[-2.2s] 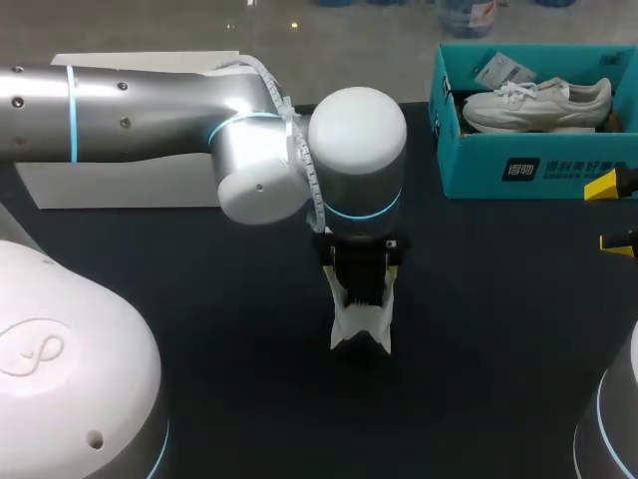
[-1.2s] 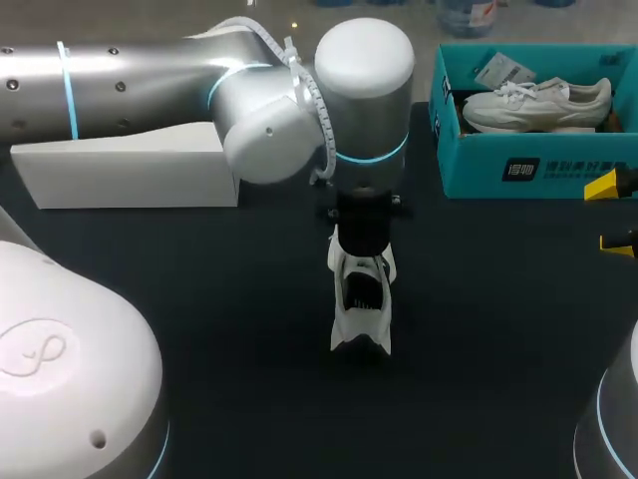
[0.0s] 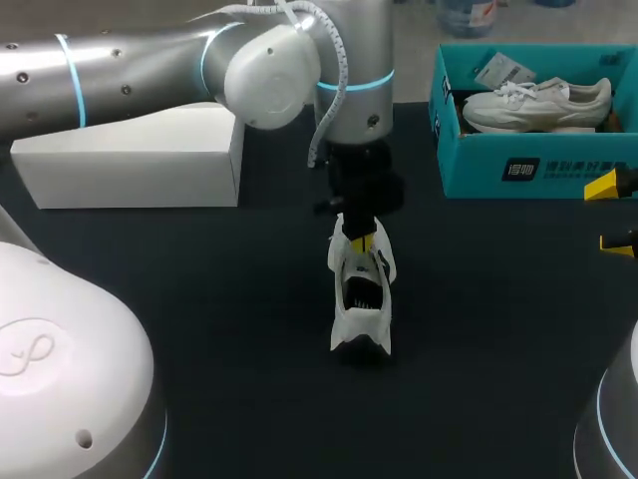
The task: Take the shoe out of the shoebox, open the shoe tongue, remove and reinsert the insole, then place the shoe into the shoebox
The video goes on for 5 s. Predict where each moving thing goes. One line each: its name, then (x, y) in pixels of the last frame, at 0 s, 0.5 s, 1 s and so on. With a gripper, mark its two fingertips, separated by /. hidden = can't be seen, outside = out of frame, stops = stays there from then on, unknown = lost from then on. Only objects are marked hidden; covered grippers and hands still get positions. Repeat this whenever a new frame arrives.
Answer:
white sneaker with black N logo: (362, 287) (362, 287) (362, 287) (362, 287) (362, 287) (362, 287) (357, 273) (351, 255) (345, 237) (362, 203) (366, 189)
robot's left gripper: (361, 250)/(360, 250) (365, 259)/(364, 259) (358, 275)/(358, 276) (354, 291)/(352, 310) (362, 293)/(355, 342) (363, 304)/(358, 350) (361, 319)/(360, 353) (359, 327)/(359, 335) (359, 295)/(359, 302) (371, 262)/(370, 270) (376, 249)/(375, 259)

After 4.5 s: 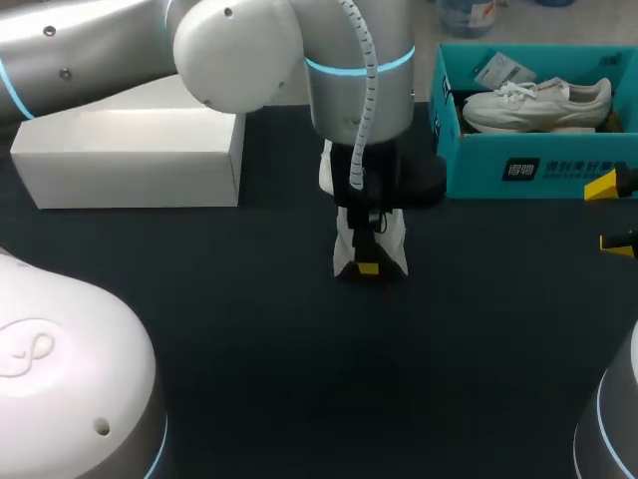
white sneaker with black N logo: (362, 203) (366, 189) (361, 184) (334, 156) (275, 117) (216, 85) (162, 60) (128, 58) (93, 56) (65, 54) (66, 53)
robot's left gripper: (371, 262)/(370, 270) (376, 249)/(375, 259) (376, 249)/(375, 259) (339, 216)/(337, 224) (272, 170)/(269, 177) (206, 132)/(203, 139) (144, 99)/(141, 105) (94, 91)/(91, 96) (62, 93)/(59, 98) (50, 92)/(47, 97) (49, 92)/(46, 97)

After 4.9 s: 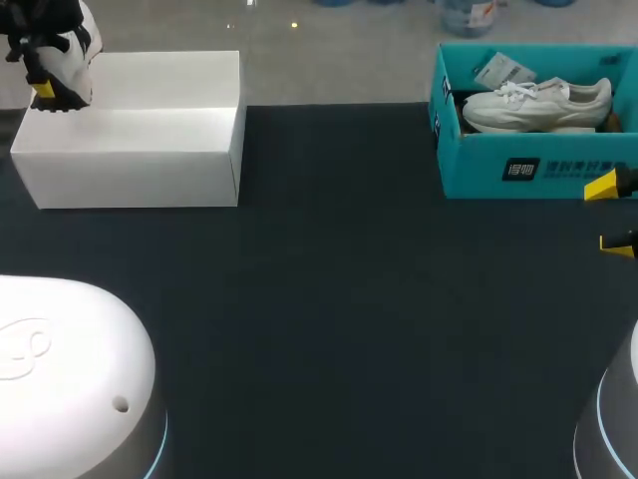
white sneaker with black N logo: (66, 53) (68, 55) (80, 63) (90, 73) (93, 85) (99, 84) (109, 95) (126, 110) (133, 130) (141, 151) (141, 152)
robot's left gripper: (51, 91)/(48, 96) (21, 93)/(14, 97) (15, 88)/(5, 90) (2, 81)/outside (9, 81)/outside (12, 80)/(3, 78) (31, 87)/(23, 85) (55, 109)/(47, 107) (65, 135)/(57, 133) (71, 156)/(63, 155) (76, 162)/(65, 161)

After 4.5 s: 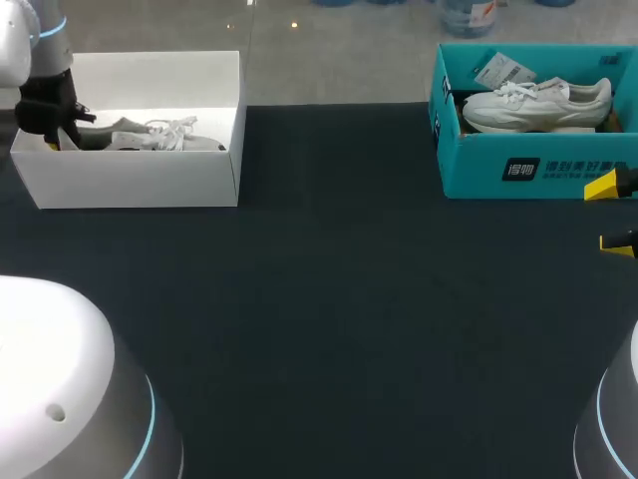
robot's left gripper: (71, 156)/(63, 155) (76, 162)/(65, 161) (87, 150)/(51, 145) (81, 118)/(35, 115) (69, 88)/(20, 88) (67, 74)/(15, 75) stops
robot's right gripper: (584, 198)/(599, 241) (584, 198)/(599, 241) (584, 198)/(599, 241) (584, 198)/(599, 241) (584, 198)/(599, 241) (584, 198)/(599, 241) (584, 198)/(599, 241) outside outside outside outside

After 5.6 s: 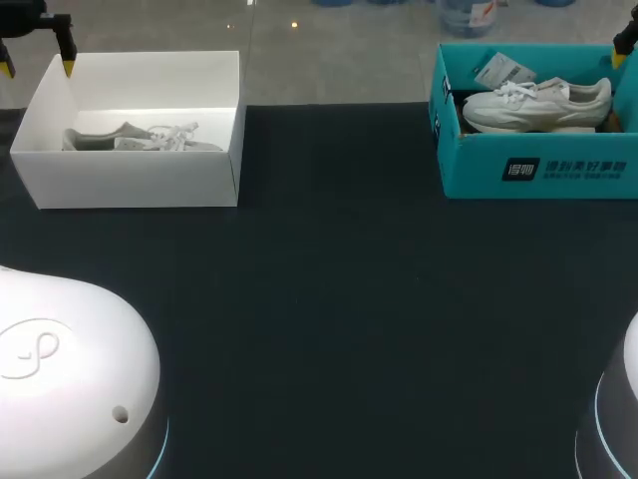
robot's right gripper: (616, 65)/outside (615, 59)/outside (605, 55)/outside (598, 69)/outside (594, 70)/outside (586, 80)/(632, 83) (585, 94)/(628, 96) (586, 98)/(629, 103) (581, 110)/(620, 114) (596, 117)/(609, 118) (601, 119)/(608, 119)

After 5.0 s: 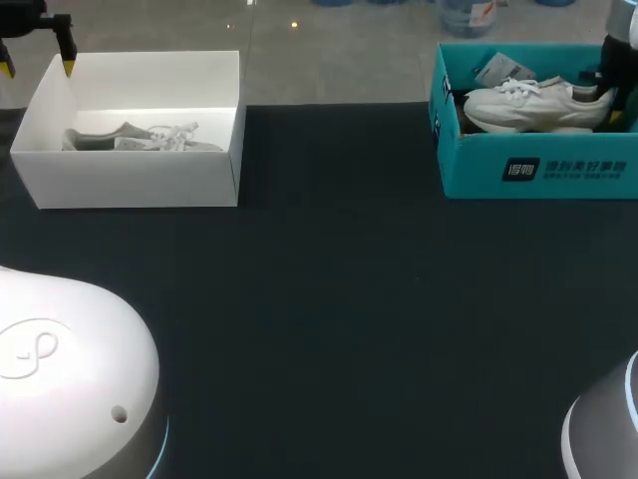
plain white sneaker: (539, 110) (549, 90) (554, 62) (556, 42) (553, 30) (546, 28) (524, 40) (488, 64) (448, 91) (423, 112) (417, 122)
robot's right gripper: (601, 119)/(608, 119) (620, 93)/(628, 93) (629, 63)/(636, 63) (636, 32)/outside (633, 15)/outside (634, 15)/outside (604, 33)/(614, 32) (571, 55)/(580, 55) (534, 83)/(544, 82) (505, 119)/(515, 119) (502, 125)/(512, 124)

